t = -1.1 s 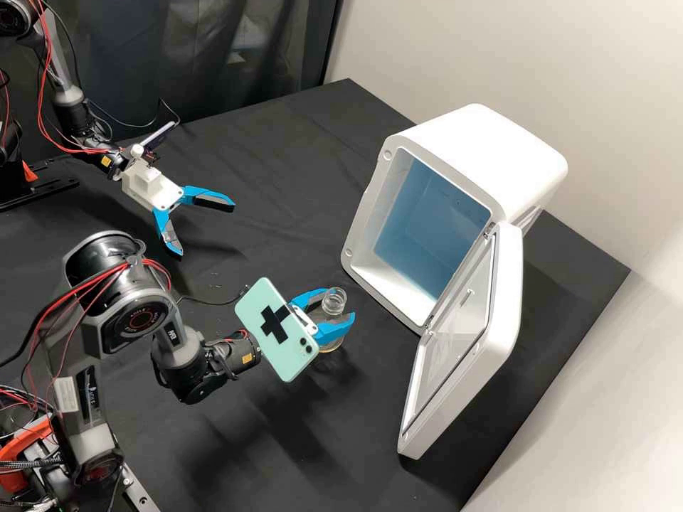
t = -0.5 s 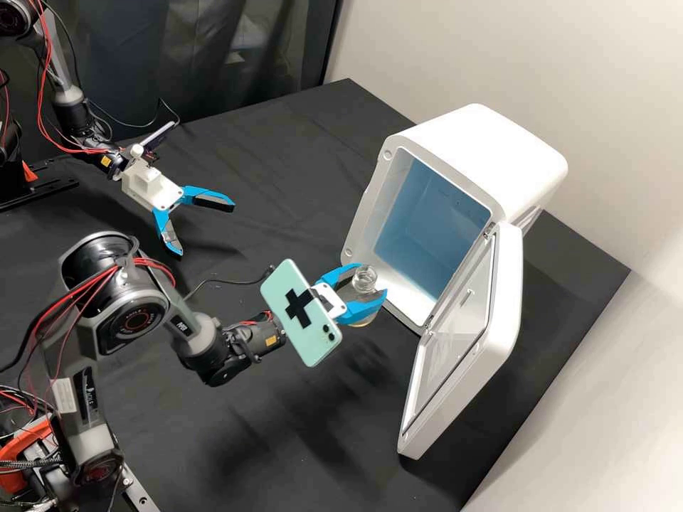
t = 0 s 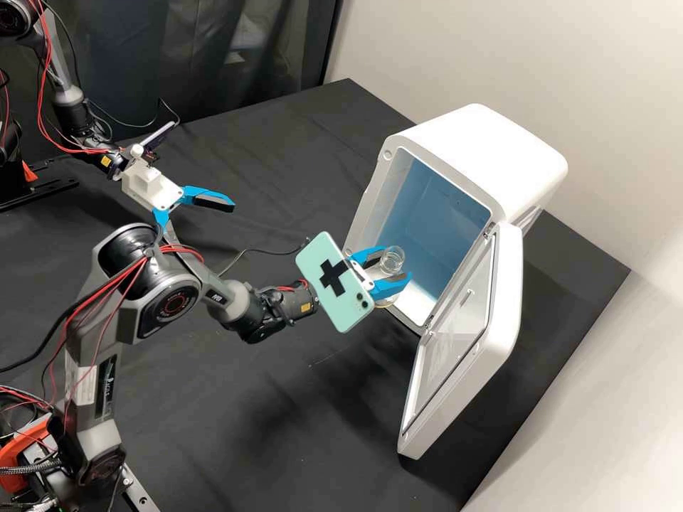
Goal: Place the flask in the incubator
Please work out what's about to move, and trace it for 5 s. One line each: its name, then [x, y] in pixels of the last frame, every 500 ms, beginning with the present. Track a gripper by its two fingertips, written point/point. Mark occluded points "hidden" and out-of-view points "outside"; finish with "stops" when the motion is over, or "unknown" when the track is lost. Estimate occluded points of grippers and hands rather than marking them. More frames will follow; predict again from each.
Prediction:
clear glass flask: [385, 278] [397, 261] [402, 248] [402, 246] [400, 249] [393, 254] [397, 260] [406, 266] stops
left gripper: [235, 206]/[182, 255] [234, 208]/[181, 257] [232, 212]/[177, 261] stops
right gripper: [388, 249]/[412, 273] [400, 233]/[422, 257] [405, 223]/[426, 244] [406, 220]/[427, 241] [404, 222]/[426, 244] [396, 228]/[418, 250] [400, 236]/[422, 257] [411, 243]/[432, 265] [411, 243]/[432, 266] [409, 241]/[431, 268] [401, 235]/[430, 275]

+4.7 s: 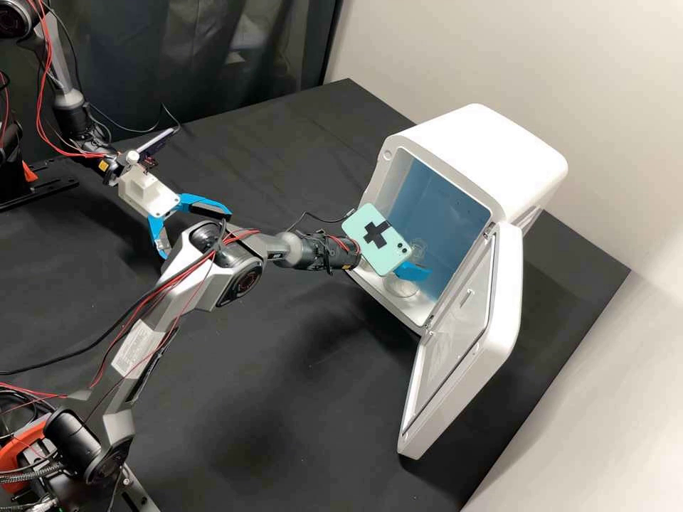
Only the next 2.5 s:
right gripper: [404, 238]/[430, 272] [397, 232]/[429, 277] [392, 226]/[430, 283] [392, 226]/[430, 284] [393, 225]/[430, 285] [397, 225]/[432, 286]

